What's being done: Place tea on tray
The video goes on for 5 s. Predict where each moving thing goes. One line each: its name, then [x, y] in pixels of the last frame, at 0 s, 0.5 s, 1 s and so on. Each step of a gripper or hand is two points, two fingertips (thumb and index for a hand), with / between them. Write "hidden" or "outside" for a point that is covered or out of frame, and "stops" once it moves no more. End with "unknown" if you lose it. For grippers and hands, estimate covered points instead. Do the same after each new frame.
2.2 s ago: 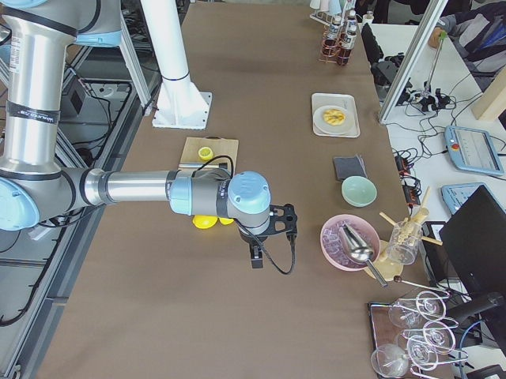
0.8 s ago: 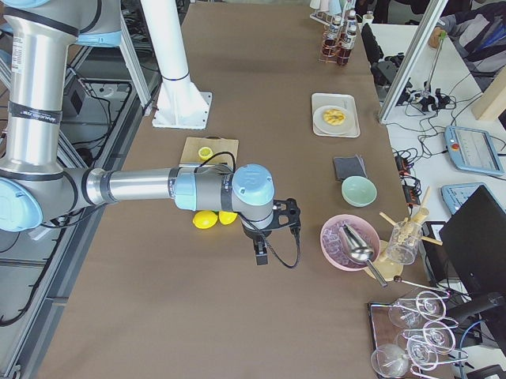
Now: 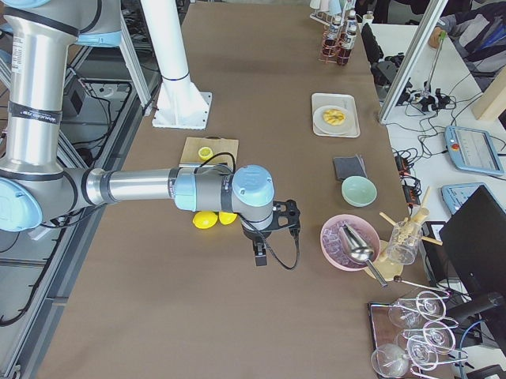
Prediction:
robot's left gripper: outside outside outside outside outside outside outside/[328, 1] [343, 1]/[340, 9] [343, 9]/[341, 16] [341, 13]/[340, 20] [339, 15]/[339, 21]
robot's right gripper: [258, 231]/[261, 259] [257, 234]/[259, 263] [255, 238]/[257, 267] [255, 239]/[258, 268] [262, 231]/[267, 259] [266, 226]/[271, 253] [267, 222]/[272, 249] [265, 223]/[269, 250] stops

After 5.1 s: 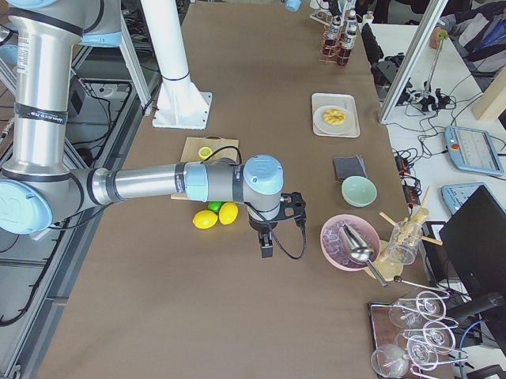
tea bottle with white cap: [331, 37] [331, 37] [332, 36] [334, 26] [336, 14] [322, 29] [307, 45] [292, 64] [283, 87] [280, 90] [278, 93]
robot's left gripper: [339, 16]/[339, 21] [339, 17]/[338, 21] [338, 18]/[338, 20] [343, 7]/[343, 9] outside outside [311, 7]/[310, 10] [300, 46]/[299, 50] [288, 70]/[287, 73] [286, 77]/[284, 81] [286, 76]/[283, 82]
robot's right gripper: [262, 225]/[266, 252] [261, 225]/[265, 252] [261, 225]/[265, 252] [262, 225]/[266, 252] [262, 225]/[266, 253] [263, 223]/[267, 251] [263, 219]/[268, 247] [264, 219]/[269, 246] [263, 219]/[268, 246] [263, 218]/[268, 245] [268, 212]/[274, 238]

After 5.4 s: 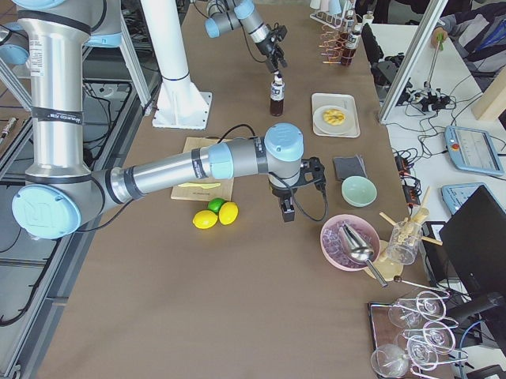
tea bottle with white cap: [277, 96] [277, 96] [277, 96] [277, 96] [277, 96] [277, 96] [277, 96] [280, 94] [294, 87] [313, 78] [322, 80]
robot's left gripper: [285, 68]/[280, 78] [287, 56]/[282, 65] [297, 38]/[290, 48] [305, 22]/[298, 30] [305, 10]/[299, 18] [303, 9]/[297, 16] [302, 9]/[296, 16] [302, 9]/[296, 16] [303, 3]/[297, 10] outside outside
robot's right gripper: [280, 190]/[287, 216] [291, 138]/[292, 161] [287, 95]/[284, 114] [274, 78]/[270, 94] [274, 71]/[271, 84] [278, 69]/[275, 81] [280, 74]/[278, 83] [281, 77]/[281, 82] [298, 67]/[298, 71] [316, 57]/[316, 61] [332, 58]/[332, 62]

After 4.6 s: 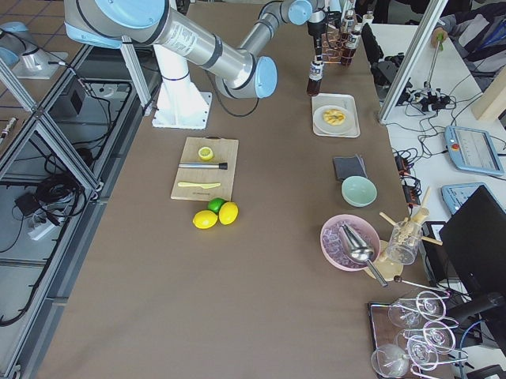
tea bottle with white cap: [315, 77] [323, 80] [331, 84] [337, 86] stops
human hand: [444, 35]/[436, 44] [444, 35]/[436, 44] [444, 35]/[436, 44] [444, 35]/[436, 44] [445, 35]/[437, 44] [447, 35]/[438, 44] [448, 33]/[438, 43] [469, 19]/[462, 27] [484, 6]/[480, 12] [473, 7]/[469, 13] [457, 17]/[451, 22]
robot's right gripper: [318, 57]/[318, 61] [334, 60]/[334, 64] [341, 67]/[342, 71] [342, 62]/[343, 72] [345, 55]/[349, 67] [348, 71]/[356, 84] [349, 119]/[360, 134] [339, 184]/[350, 206] [295, 223]/[299, 251] [291, 220]/[296, 247] [294, 207]/[302, 232]

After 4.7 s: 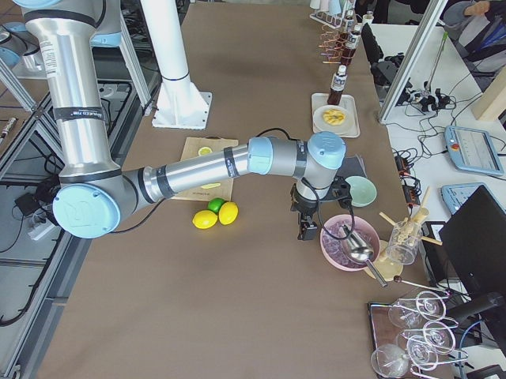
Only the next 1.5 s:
human hand: [469, 8]/[464, 13] [448, 23]/[442, 29] [444, 31]/[436, 38] [448, 36]/[439, 43]

